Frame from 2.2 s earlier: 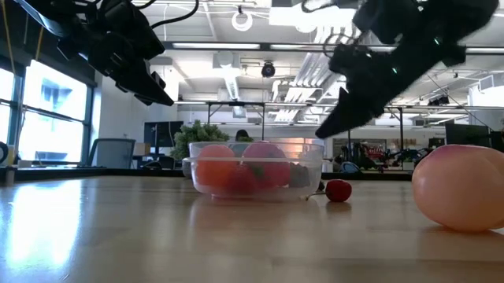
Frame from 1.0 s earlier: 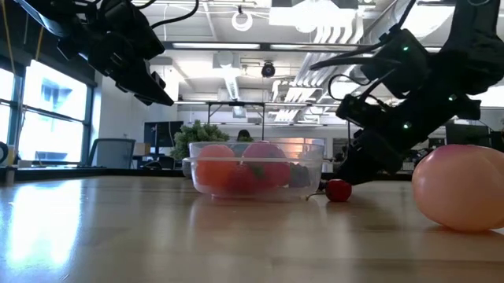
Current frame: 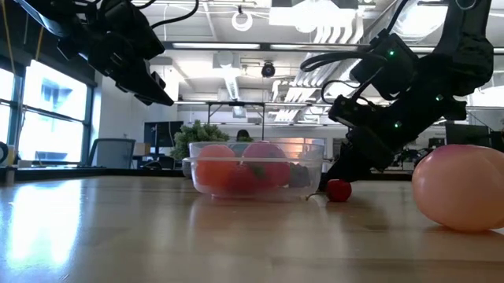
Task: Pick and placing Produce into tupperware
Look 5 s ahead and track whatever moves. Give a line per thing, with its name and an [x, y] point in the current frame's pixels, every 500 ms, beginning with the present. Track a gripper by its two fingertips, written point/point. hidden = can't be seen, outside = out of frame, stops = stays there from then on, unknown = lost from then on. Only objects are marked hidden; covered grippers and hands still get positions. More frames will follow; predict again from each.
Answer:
dark blackberry: [319, 186] [319, 186] [318, 184] [321, 163] [314, 121] [298, 111] [284, 142] hidden hidden hidden hidden
robot's right gripper: [319, 190]/[321, 190] [319, 189]/[320, 189] [317, 186]/[317, 186] [313, 173]/[313, 173] [314, 125]/[315, 126] [298, 97]/[298, 98] [287, 148]/[287, 148] [285, 150]/[285, 151] [301, 112]/[302, 113] [349, 139]/[348, 141] [334, 173]/[334, 173]

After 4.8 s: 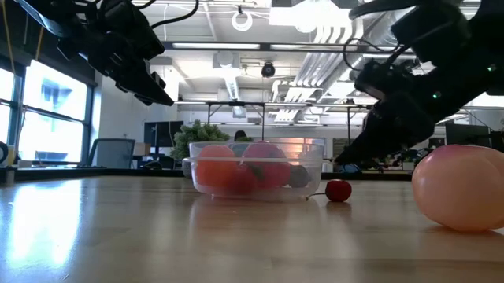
small dark berry: hidden hidden hidden hidden hidden hidden [325, 183] [331, 147] [303, 121] [295, 137] [291, 146]
robot's right gripper: [336, 163]/[337, 163] [331, 181]/[331, 180] [334, 189]/[335, 187] [333, 190]/[334, 188] [331, 189]/[331, 188] [332, 190]/[332, 190] [327, 184]/[326, 183] [331, 148]/[331, 148] [304, 123]/[304, 123] [287, 146]/[287, 146] [287, 137]/[287, 137]

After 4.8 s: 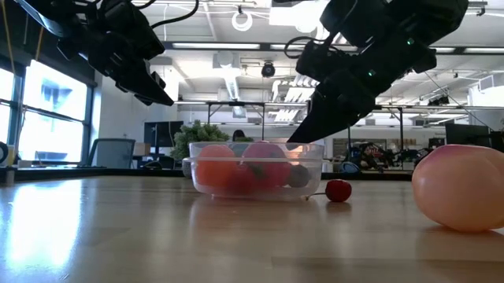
red cherry: [338, 190] [338, 190] [338, 190] [337, 190] [333, 190] [331, 190] [331, 190] [329, 189] [325, 187] [330, 185] [330, 127]
robot's right gripper: [288, 147]/[288, 147] [319, 117]/[318, 118] [361, 155]/[358, 157] [352, 190]/[347, 188] [344, 197]/[339, 196] [335, 187]/[328, 187] [335, 186]/[327, 187] [338, 193]/[332, 192] [334, 190]/[330, 190] [342, 190]/[338, 191] [341, 141]/[336, 146]

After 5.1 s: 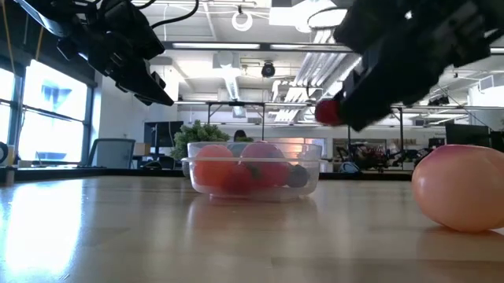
red cherry: [329, 112] [294, 96] [291, 122] [294, 134] [291, 143] hidden hidden hidden hidden hidden hidden
robot's right gripper: [338, 115]/[332, 121] [299, 101]/[298, 102] [294, 125]/[294, 126] [299, 138]/[299, 139] [296, 146]/[296, 147] [295, 145]/[296, 147] [296, 111]/[295, 116] outside/[377, 16] [442, 84]/[430, 103] [469, 104]/[445, 140] [463, 104]/[432, 142]

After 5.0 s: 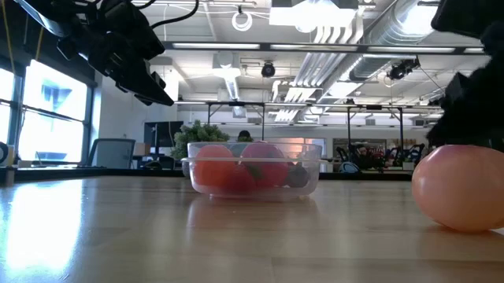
pink-orange peach: [464, 188] [465, 187] [460, 185] [447, 183] [433, 184] [426, 183] [417, 175] [375, 124] [310, 49] [294, 99] [288, 128]
robot's right gripper: [463, 104]/[432, 142] [471, 163]/[432, 189] [461, 156]/[420, 181] [441, 183]/[409, 202] [431, 189]/[405, 207] [421, 192]/[401, 205] [416, 186]/[397, 200] [397, 122]/[373, 154] [300, 45]/[294, 71] [271, 98]/[275, 112] [283, 130]/[287, 139]

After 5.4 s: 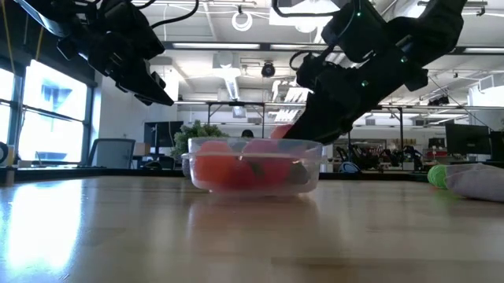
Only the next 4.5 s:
pink-orange peach: [288, 141] [287, 150] [287, 156] [289, 154] stops
robot's right gripper: [281, 147]/[284, 154] [280, 148]/[284, 155] [275, 140]/[279, 149] [275, 139]/[279, 148] [280, 129]/[284, 140] [320, 84]/[326, 99] [384, 95]/[404, 111] [421, 130]/[448, 136] [429, 153]/[457, 153] [430, 165]/[457, 164]

